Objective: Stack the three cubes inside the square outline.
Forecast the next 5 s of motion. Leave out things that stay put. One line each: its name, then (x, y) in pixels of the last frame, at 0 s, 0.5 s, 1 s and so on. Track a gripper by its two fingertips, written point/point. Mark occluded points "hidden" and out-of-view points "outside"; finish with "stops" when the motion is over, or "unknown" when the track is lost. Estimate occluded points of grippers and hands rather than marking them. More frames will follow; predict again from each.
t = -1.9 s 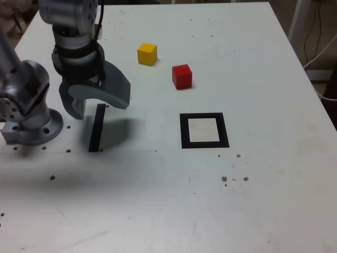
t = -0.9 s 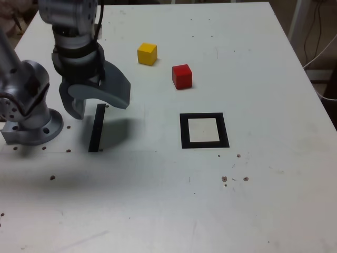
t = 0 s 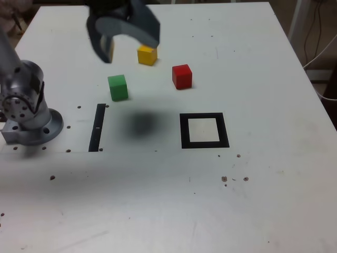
red cube: (182, 77) (182, 77) (182, 77) (182, 77) (182, 77) (182, 76) (184, 76) (190, 89) (198, 109) (206, 119) (202, 122)
gripper: (161, 55)/(114, 53) (192, 43)/(149, 42) (198, 63)/(161, 62) (202, 81)/(171, 80) (192, 83)/(171, 82) (183, 82)/(176, 82) (181, 74)/(176, 74) (187, 92)/(181, 92) (196, 114)/(190, 114) (204, 125)/(197, 125) (208, 127)/(192, 126)

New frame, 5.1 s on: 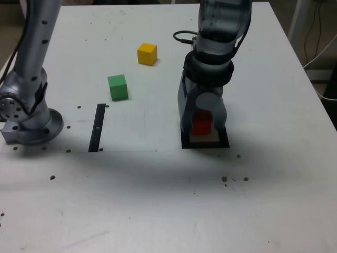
gripper: (211, 127)/(192, 126) (232, 125)/(190, 123) (231, 115)/(187, 114) (221, 84)/(176, 81) (198, 49)/(157, 45) (173, 33)/(136, 23) (166, 48)/(132, 35) (161, 65)/(130, 53) (163, 67)/(136, 56) (157, 63)/(139, 56) (151, 60)/(139, 55)

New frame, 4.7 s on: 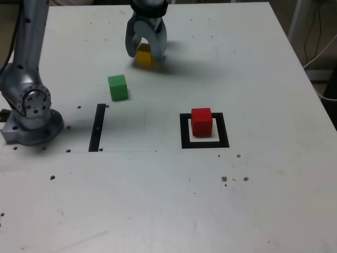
yellow cube: (146, 54) (149, 50) (154, 49) (169, 62) (184, 75) (196, 88) (199, 99) (200, 102) (202, 104) stops
gripper: (156, 62)/(139, 56) (149, 59)/(140, 56) (158, 43)/(151, 41) (169, 47)/(162, 46) (190, 76)/(183, 76) (192, 90)/(185, 90) (195, 102)/(188, 101) (196, 105)/(189, 105) (199, 106)/(192, 105) (201, 110)/(191, 108) (227, 112)/(189, 107)

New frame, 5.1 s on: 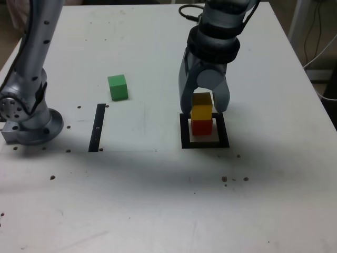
green cube: (118, 88) (118, 88) (118, 88) (118, 88) (118, 88) (119, 88) (119, 87) (119, 86) (124, 81) (136, 71) (149, 60)
gripper: (231, 112)/(189, 106) (229, 109)/(184, 103) (203, 78)/(156, 74) (146, 65)/(103, 60) (134, 79)/(94, 75) (140, 95)/(104, 88) (128, 96)/(109, 92) (122, 92)/(111, 90) (111, 88)/(106, 87) (121, 76)/(116, 75) (146, 61)/(141, 60)

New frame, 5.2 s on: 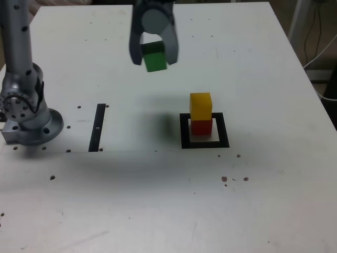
green cube: (154, 56) (191, 77) (194, 85) (196, 84) (199, 86) (200, 90) stops
gripper: (151, 61)/(145, 60) (187, 82)/(181, 80) (189, 88)/(183, 87) (192, 87)/(186, 86) (196, 90)/(188, 88) (207, 97)/(188, 93) (232, 102)/(187, 91) (231, 93)/(184, 83) (204, 87)/(154, 74) (145, 92)/(98, 75) (119, 116)/(71, 103)

